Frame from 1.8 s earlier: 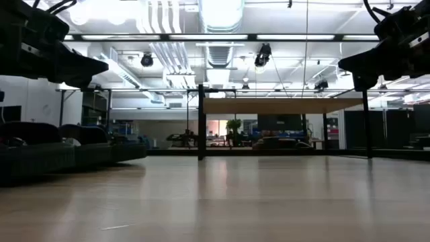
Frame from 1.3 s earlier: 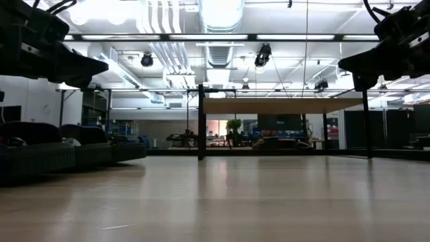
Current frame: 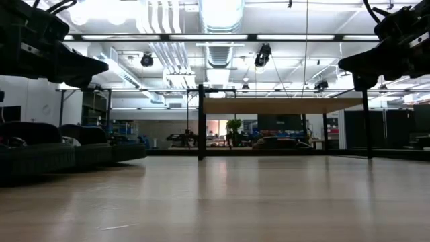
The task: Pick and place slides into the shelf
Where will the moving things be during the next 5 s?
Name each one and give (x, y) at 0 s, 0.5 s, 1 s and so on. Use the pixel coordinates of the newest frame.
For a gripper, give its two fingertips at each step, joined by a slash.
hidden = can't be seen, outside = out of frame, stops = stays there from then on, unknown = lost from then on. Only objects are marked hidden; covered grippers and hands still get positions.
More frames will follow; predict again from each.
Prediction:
robot's left gripper: (105, 75)/(105, 75) (105, 75)/(105, 75) (105, 75)/(105, 75) (105, 75)/(105, 75) (107, 69)/(107, 69) (113, 47)/(113, 46) (126, 51)/(127, 46) (99, 64)/(106, 55) (57, 94)/(69, 89) (56, 108)/(68, 105) (90, 111)/(101, 106)
robot's right gripper: (339, 64)/(339, 64) (339, 64)/(339, 64) (339, 64)/(339, 64) (339, 63)/(339, 63) (338, 59)/(338, 59) (325, 42)/(323, 47) (310, 35)/(307, 42) (292, 35)/(290, 41) (280, 42)/(279, 48) stops

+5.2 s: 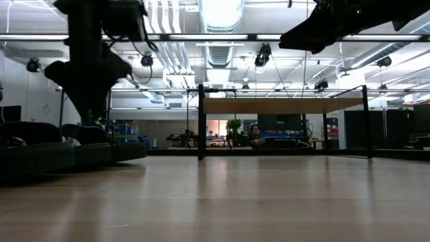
black slide sandal: (101, 145) (101, 145) (100, 144) (95, 137) (98, 118) (117, 88) (136, 76) (160, 73) (170, 68) (172, 63) (173, 60)
robot's left gripper: (82, 115)/(92, 116) (79, 121)/(86, 127) (74, 127)/(80, 136) (74, 126)/(74, 126) (85, 112)/(85, 112) (111, 88)/(111, 88) (129, 82)/(129, 82) (155, 76)/(155, 76) (162, 72)/(162, 72) (167, 67)/(167, 67) (181, 64)/(181, 64)
robot's right gripper: (280, 40)/(279, 45) (281, 43)/(279, 47) (281, 43)/(279, 47) (281, 43)/(280, 48) (281, 43)/(280, 48) (284, 25)/(278, 26) (275, 3)/outside (226, 20)/(217, 10) (206, 29)/(199, 16) (204, 23)/(199, 8) (209, 12)/(204, 1)

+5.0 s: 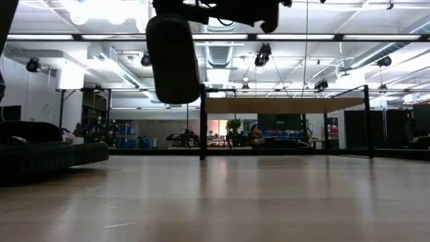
black slide sandal: (173, 60) (198, 46) (205, 38) (207, 33) (214, 28) (216, 25) (220, 22) (230, 16) (246, 1) stops
wooden shelf with black metal frame: (286, 113) (301, 112) stops
robot's left gripper: (181, 64)/(181, 64) (214, 45)/(214, 45) (211, 45)/(211, 45) (212, 40)/(212, 40) (216, 36)/(216, 36) (220, 32)/(220, 32) (220, 27)/(221, 27) outside outside outside/(199, 2) (212, 5)/(216, 10)
robot's right gripper: (209, 12)/(204, 1) (227, 28)/(220, 16) (225, 19)/(219, 7) (220, 10)/outside (217, 2)/outside outside (216, 0)/outside outside outside outside outside

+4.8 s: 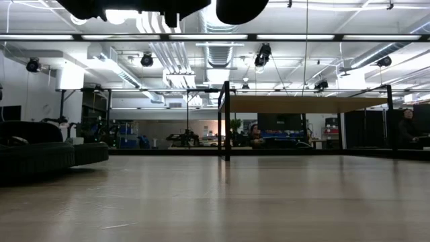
black slide sandal: (245, 0) (242, 0) (240, 0) (239, 0) (240, 1) (241, 2) (244, 1) (249, 0) (249, 0) (247, 0) (257, 0)
robot's left gripper: outside/(209, 3) (220, 4)/(224, 9) (229, 5)/(230, 7) (215, 12)/(215, 13) (207, 31)/(206, 33) (211, 28)/(211, 30) (217, 24)/(216, 26) (222, 20)/(222, 22) (223, 14)/(223, 17) (223, 14)/(223, 17) (208, 20)/(209, 25)

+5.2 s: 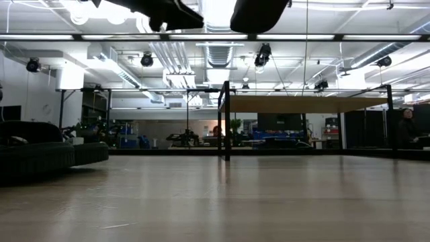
black slide sandal: (264, 0) (294, 5) (318, 36) (336, 58) (340, 67) (343, 77) (345, 81) (349, 87) (350, 89) (348, 87) (346, 85)
robot's left gripper: (198, 20)/(199, 24) (180, 17)/(180, 20) (179, 17)/(179, 19) (181, 20)/(181, 23) (181, 20)/(181, 23) (181, 21)/(181, 23) (181, 21)/(181, 24) (181, 21)/(181, 24) (181, 22)/(181, 25) (181, 22)/(181, 25) (184, 29)/(184, 32)
robot's right gripper: outside (291, 4)/(291, 4) (308, 34)/(308, 34) (325, 56)/(325, 56) (332, 74)/(332, 74) (335, 80)/(335, 80) (334, 81)/(334, 81) (336, 83)/(334, 80) (338, 82)/(335, 77) (329, 82)/(325, 78) (328, 89)/(325, 86)

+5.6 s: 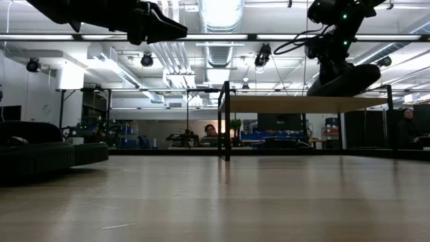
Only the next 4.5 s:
robot's right gripper: (320, 82)/(320, 81) (323, 81)/(323, 81) (324, 83)/(324, 82) (332, 86)/(330, 82) (336, 84)/(333, 77) (336, 77)/(335, 71) (339, 82)/(337, 76) (328, 83)/(325, 78) (328, 84)/(327, 82) (325, 79)/(325, 79)

